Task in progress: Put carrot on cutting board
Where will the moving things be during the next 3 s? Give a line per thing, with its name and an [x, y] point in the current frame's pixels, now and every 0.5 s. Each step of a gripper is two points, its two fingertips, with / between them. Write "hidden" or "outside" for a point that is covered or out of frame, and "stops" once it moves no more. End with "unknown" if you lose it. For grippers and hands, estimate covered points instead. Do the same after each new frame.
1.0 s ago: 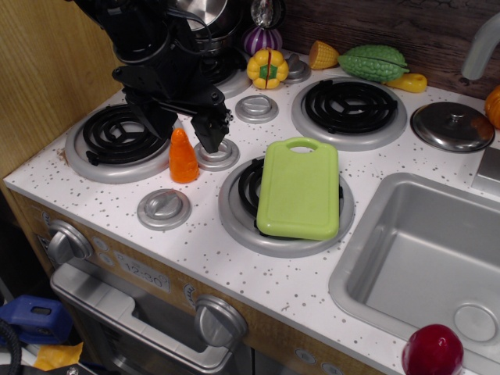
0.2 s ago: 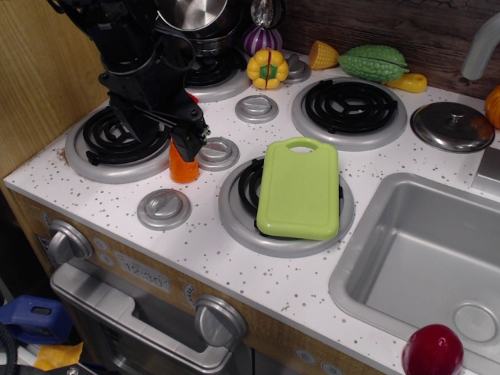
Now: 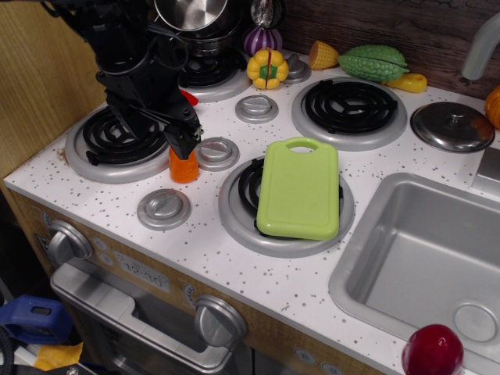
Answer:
orange toy carrot: [183, 159] [183, 159] [183, 159] [181, 156] [179, 153] [179, 137] [220, 120]
black robot gripper: [140, 138]/[184, 159] [149, 140]/[188, 161] [159, 143]/[192, 162] [166, 147]/[193, 164] [173, 151]/[193, 165] [173, 135]/[193, 148] [213, 117]/[236, 130]

